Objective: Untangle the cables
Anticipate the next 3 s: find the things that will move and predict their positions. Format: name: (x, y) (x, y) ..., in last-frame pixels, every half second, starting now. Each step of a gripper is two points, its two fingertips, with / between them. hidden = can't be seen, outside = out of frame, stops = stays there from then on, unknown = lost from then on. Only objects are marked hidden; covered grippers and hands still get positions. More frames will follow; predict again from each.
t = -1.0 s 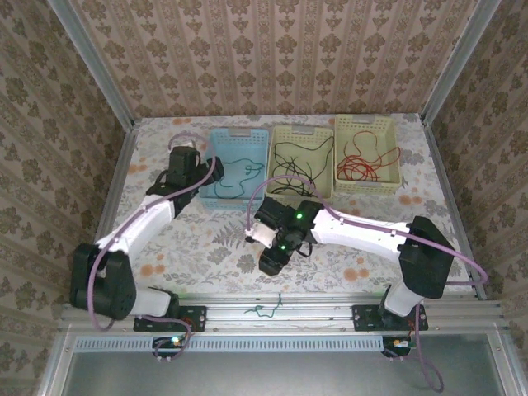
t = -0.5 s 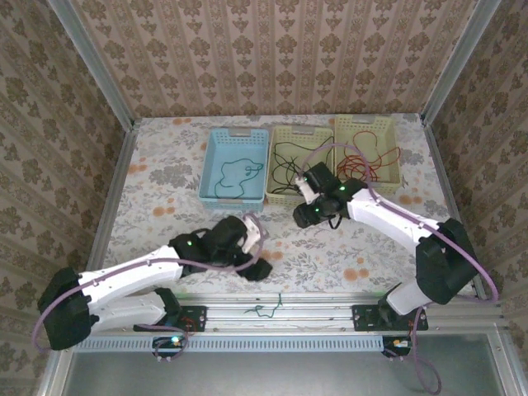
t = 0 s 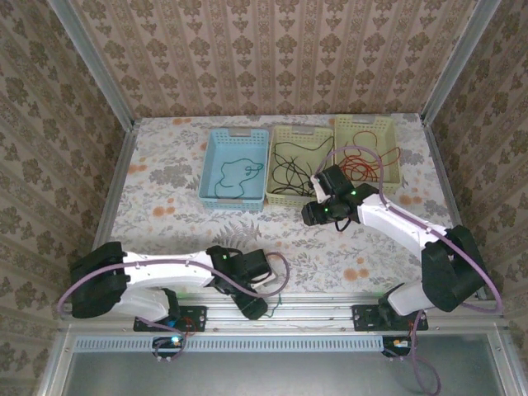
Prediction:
short green cable: (266, 309) hidden (233, 182) (247, 188) stops
robot's left gripper: (245, 291)/(259, 311) (256, 275)/(257, 276) (231, 181)/(233, 181) (184, 180)/(215, 176) (128, 221)/(157, 207) (148, 196)/(176, 192) (150, 190)/(179, 187)
robot's right gripper: (307, 217)/(320, 214) (310, 213)/(324, 211) (321, 203)/(335, 203) (345, 192)/(361, 194) (361, 189)/(391, 193) (359, 187)/(388, 189) (355, 185)/(383, 186)

